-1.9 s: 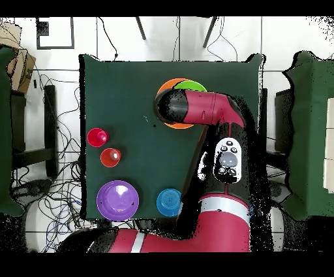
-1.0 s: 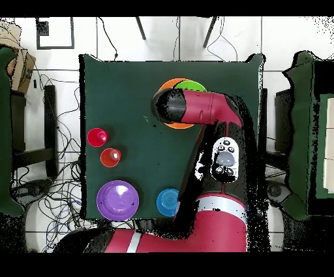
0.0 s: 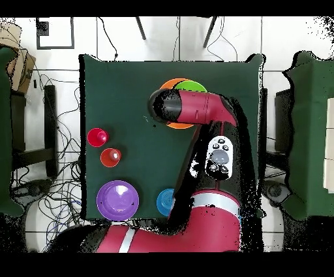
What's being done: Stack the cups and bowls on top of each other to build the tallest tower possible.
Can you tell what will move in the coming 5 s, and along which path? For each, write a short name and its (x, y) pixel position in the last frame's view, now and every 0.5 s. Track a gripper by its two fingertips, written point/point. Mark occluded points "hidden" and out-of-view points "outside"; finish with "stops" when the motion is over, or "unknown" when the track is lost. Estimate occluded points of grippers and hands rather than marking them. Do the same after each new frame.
gripper: (185, 101)/(185, 101) (185, 102)/(185, 102) (185, 102)/(185, 102) (186, 102)/(186, 102) (188, 102)/(188, 102) (188, 102)/(188, 102) (188, 102)/(188, 102) (185, 96)/(194, 103) (186, 94)/(195, 101) (187, 88)/(196, 96) (180, 90)/(190, 98)

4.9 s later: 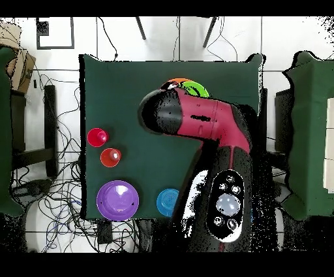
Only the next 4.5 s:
gripper: (183, 89)/(193, 97) (160, 96)/(170, 103) (143, 101)/(153, 108) (144, 109)/(153, 116) (136, 129)/(145, 135) (121, 153)/(130, 158) (118, 160)/(128, 166) (125, 149)/(134, 154) (123, 145)/(132, 150) (114, 147)/(123, 152)

